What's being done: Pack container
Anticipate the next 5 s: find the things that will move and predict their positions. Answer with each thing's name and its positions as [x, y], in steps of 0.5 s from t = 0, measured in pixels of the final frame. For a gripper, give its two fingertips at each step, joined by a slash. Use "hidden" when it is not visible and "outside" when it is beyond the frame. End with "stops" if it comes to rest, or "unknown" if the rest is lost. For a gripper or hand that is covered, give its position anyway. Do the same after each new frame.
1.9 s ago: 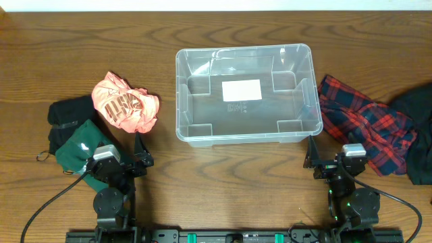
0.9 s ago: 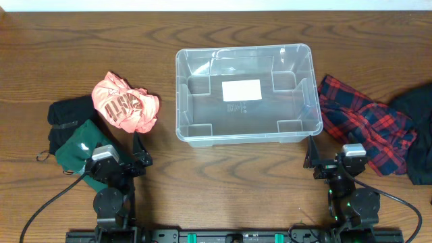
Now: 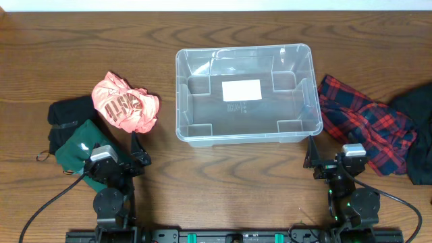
red plaid shirt: [366, 125] [366, 125] [366, 125] [366, 125] [366, 125] [362, 122] [324, 98] [279, 69] [237, 71] [239, 96] [239, 101]
robot's left gripper: [99, 144]/[132, 133] [98, 144]/[131, 132] [99, 146]/[132, 134] [94, 155]/[129, 142] [91, 147]/[127, 133] stops
robot's right gripper: [311, 136]/[348, 134] [315, 134]/[352, 133] [327, 119]/[370, 121] [350, 123]/[395, 122] [342, 139]/[378, 130] [339, 141]/[368, 133] [355, 133]/[356, 133] [365, 56]/[366, 56] [261, 80]/[262, 79] [238, 107]/[253, 94] [320, 62]/[364, 54]

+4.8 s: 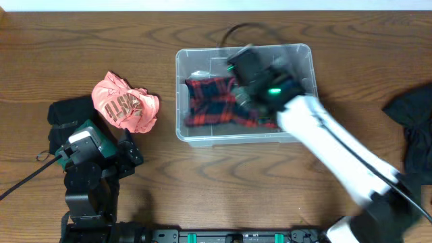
large black garment: [417, 132] [417, 132] [417, 132] [418, 130] [402, 109] [346, 74] [273, 59] [243, 99] [242, 99] stops
robot's right gripper: [251, 87]/[282, 68] [386, 95]/[430, 99] [393, 128]/[430, 135] [413, 134]/outside [418, 129]/[418, 129] [353, 64]/[354, 64] [277, 78]/[278, 78] [236, 122]/[253, 102] [308, 74]/[325, 68] [273, 119]/[273, 119] [271, 108]/[274, 106]

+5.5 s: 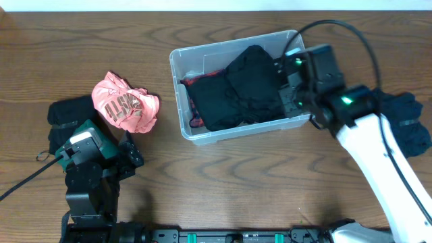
clear plastic bin: [240, 87] [240, 87] [252, 97] stops
red plaid shirt: [236, 96] [236, 96] [244, 104] stops
large black garment: [239, 90] [239, 90] [248, 101] stops
navy taped garment: [400, 122] [400, 122] [400, 122] [400, 122] [398, 121] [376, 80] [350, 28] [293, 51] [237, 74] [215, 83] [216, 84]
robot's right gripper: [285, 92]/[295, 88] [288, 113]/[290, 112] [286, 113]/[300, 110] [379, 89]/[420, 97] [379, 124]/[415, 131] [394, 131]/[394, 131] [357, 58]/[357, 58] [245, 69]/[245, 69] [215, 100]/[235, 84] [224, 63]/[228, 61] [212, 93]/[215, 91]

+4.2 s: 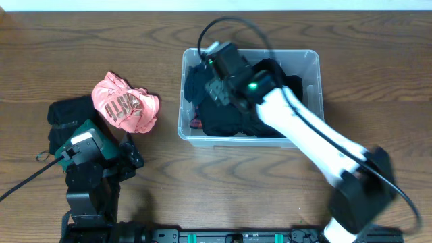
green folded garment: [95, 156] [95, 156] [95, 156] [95, 156] [95, 156] [95, 156] [102, 152] [113, 122] [191, 95] [275, 103] [283, 99]
robot's left gripper: [91, 149]/[128, 135] [91, 149]/[127, 135] [91, 149]/[127, 134] [76, 130]/[112, 111] [66, 159]/[93, 130] [69, 185]/[86, 154] [88, 169]/[99, 151] [101, 137]/[102, 136] [185, 90]/[187, 90] [270, 104]/[272, 104] [278, 99]/[280, 99]
robot's right gripper: [217, 81]/[238, 65] [216, 87]/[219, 86] [212, 89]/[225, 82] [293, 67]/[322, 62] [312, 80]/[342, 77] [318, 80]/[349, 79] [318, 82]/[348, 80] [327, 79]/[358, 78] [367, 80]/[404, 85] [367, 80]/[403, 86] [363, 81]/[398, 86]

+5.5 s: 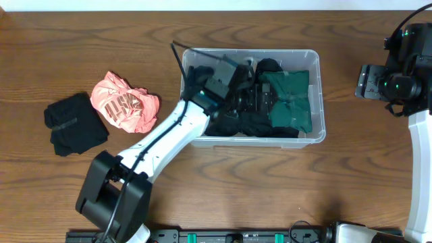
pink printed shirt: [125, 105] [125, 105] [125, 105] [125, 105] [126, 105] [132, 104] [197, 98] [263, 92] [261, 103] stops
robot's left gripper: [248, 97]/[277, 97] [272, 87]/[275, 89] [246, 97]/[266, 104] [98, 82]/[133, 70] [105, 116]/[127, 97] [121, 108]/[121, 107] [150, 75]/[151, 75] [253, 97]/[254, 98] [220, 98]/[247, 102] [241, 88]/[250, 90] [252, 97]/[259, 99]

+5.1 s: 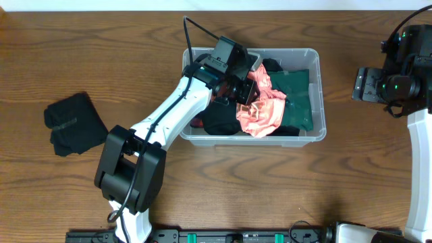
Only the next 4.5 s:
pink printed shirt: [260, 103] [258, 101] [256, 100] stops
black taped folded garment: [76, 124] [76, 124] [76, 124] [76, 124] [76, 124] [76, 124] [77, 124] [99, 107] [169, 65] [215, 92]
robot's left gripper: [252, 91]/[259, 94] [238, 94]/[246, 97] [267, 111]/[274, 116] [252, 119]/[261, 125] [93, 73]/[134, 67] [23, 134]/[48, 108] [57, 140]/[75, 118] [89, 112]/[90, 111] [163, 72]/[165, 72] [204, 92]/[205, 92]

